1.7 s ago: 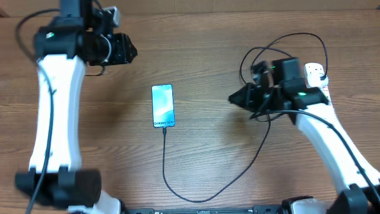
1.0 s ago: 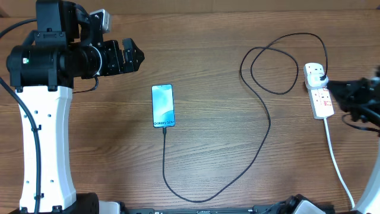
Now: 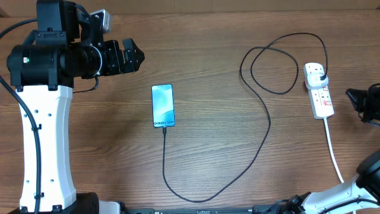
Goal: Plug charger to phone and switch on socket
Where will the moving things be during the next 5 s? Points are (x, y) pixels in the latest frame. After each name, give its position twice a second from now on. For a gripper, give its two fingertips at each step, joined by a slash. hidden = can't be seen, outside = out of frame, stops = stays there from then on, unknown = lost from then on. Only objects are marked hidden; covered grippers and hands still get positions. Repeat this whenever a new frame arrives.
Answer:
robot's right gripper: (349, 91)/(349, 91) (343, 87)/(343, 87) (332, 90)/(332, 90) (329, 88)/(329, 88) (327, 87)/(327, 87) (325, 89)/(325, 89) (325, 88)/(325, 88) (345, 91)/(345, 91) (358, 73)/(358, 73) (331, 56)/(331, 56) (293, 48)/(293, 48)

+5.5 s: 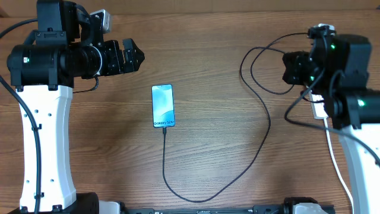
robot's right gripper: (285, 58)/(285, 58) (292, 63)/(292, 63) (289, 69)/(291, 69) (273, 71)/(305, 69) (270, 78)/(301, 77) (270, 78)/(302, 78) (279, 89)/(315, 86) (271, 113)/(304, 106) (266, 119)/(297, 112) (264, 122)/(295, 115) (263, 123)/(293, 117)

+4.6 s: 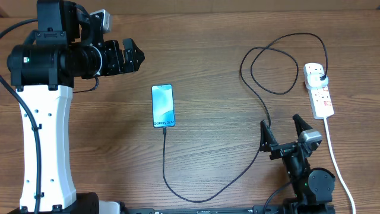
robot's left gripper: (112, 64)/(142, 57) (112, 64)/(142, 56) (112, 64)/(142, 56) (112, 64)/(142, 56) (112, 64)/(142, 56) (104, 80)/(138, 76) (84, 91)/(122, 89) (85, 96)/(125, 101) (95, 109)/(132, 115) (101, 118)/(135, 124) (104, 122)/(136, 129)

